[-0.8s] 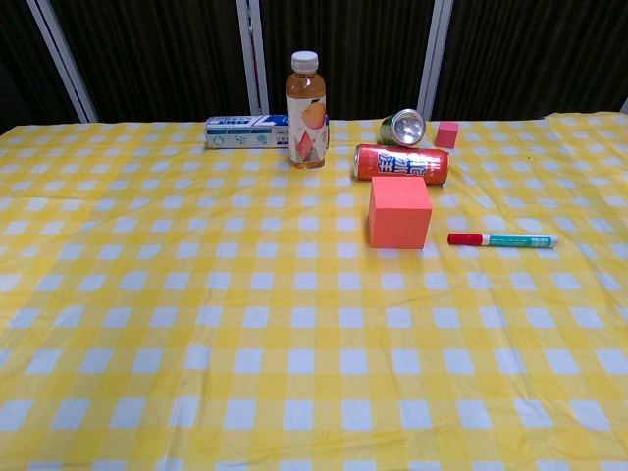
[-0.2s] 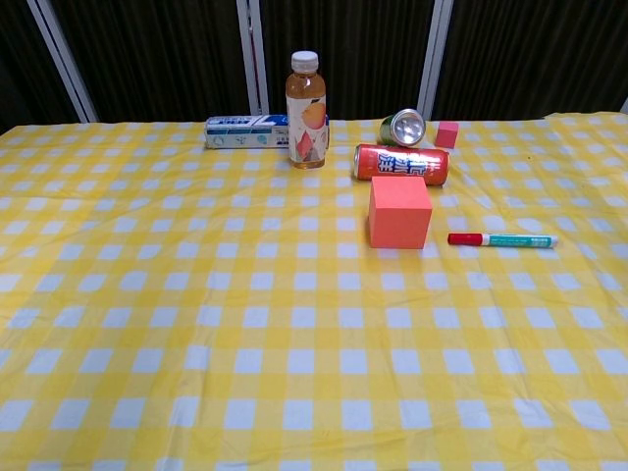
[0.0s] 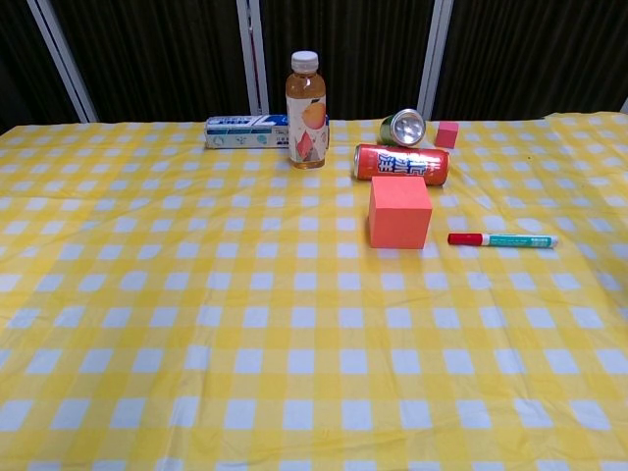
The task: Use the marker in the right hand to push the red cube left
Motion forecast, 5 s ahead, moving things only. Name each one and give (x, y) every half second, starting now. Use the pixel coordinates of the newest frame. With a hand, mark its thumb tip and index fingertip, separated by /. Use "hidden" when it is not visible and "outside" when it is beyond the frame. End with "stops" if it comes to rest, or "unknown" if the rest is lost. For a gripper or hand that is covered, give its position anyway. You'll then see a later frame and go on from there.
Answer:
teal marker with red cap: (502, 240) (502, 240) (502, 240) (502, 240) (502, 240) (502, 239) (493, 228) (475, 218) (438, 217) (414, 214) (428, 211)
large red cube: (399, 212) (399, 212) (399, 212) (399, 212) (399, 212) (399, 212) (399, 212) (394, 213) (357, 211) (335, 211) (335, 211)
five-fingered robot hand: outside (577, 207)/(552, 158) (530, 229)/(516, 191) (519, 238)/(512, 212) (516, 242)/(513, 221) (516, 246)/(516, 229) (507, 238)/(509, 224) (490, 227)/(491, 213) (452, 226)/(453, 211) (431, 223)/(432, 209) (443, 220)/(445, 205)

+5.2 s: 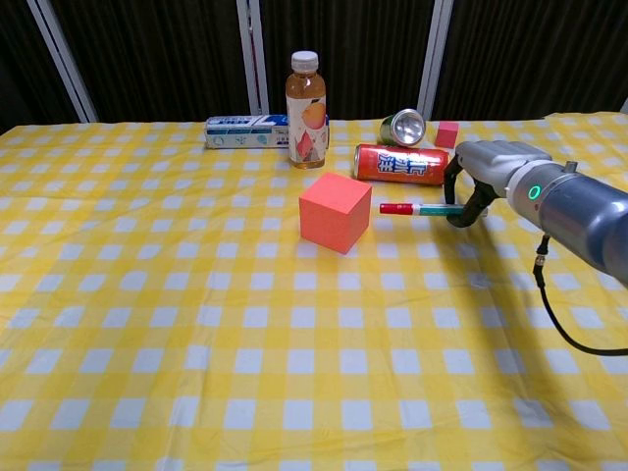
teal marker with red cap: (434, 210) (389, 210) (346, 221) (384, 213) (373, 205) (341, 207) (311, 210) (311, 212) (371, 200) (481, 201) (498, 218)
large red cube: (335, 211) (302, 214) (265, 219) (265, 219) (265, 219) (256, 220) (233, 219) (232, 221) (239, 221) stops
five-fingered robot hand: (448, 219)/(450, 204) (404, 219)/(406, 204) (363, 230)/(365, 215) (400, 221)/(402, 207) (389, 214)/(391, 199) (357, 216)/(359, 202) (329, 220)/(331, 205) (329, 222)/(331, 206) (389, 209)/(391, 194) (500, 211)/(501, 195) (516, 228)/(518, 212)

